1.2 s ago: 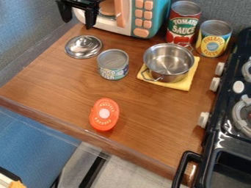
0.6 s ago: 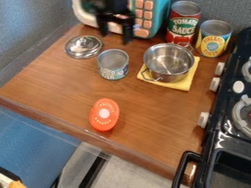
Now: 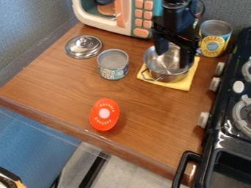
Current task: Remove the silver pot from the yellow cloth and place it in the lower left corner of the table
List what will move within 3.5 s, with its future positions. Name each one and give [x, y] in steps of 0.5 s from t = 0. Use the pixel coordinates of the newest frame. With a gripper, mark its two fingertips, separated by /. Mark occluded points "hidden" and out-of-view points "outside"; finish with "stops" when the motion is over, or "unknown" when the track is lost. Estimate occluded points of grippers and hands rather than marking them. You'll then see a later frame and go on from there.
silver pot: [169, 63] [168, 63] [163, 63] [138, 55] [100, 42] [63, 36] [42, 59] [33, 73]
yellow cloth: [169, 69] [168, 69] [164, 69] [162, 70] stops
black robot gripper: [161, 54]/[184, 68] [168, 67]/[187, 81] [168, 76]/[178, 85] [148, 70]/[153, 75] [114, 53]/[119, 57] [80, 43]/[84, 47] [57, 68]/[62, 72] [49, 83]/[53, 87]

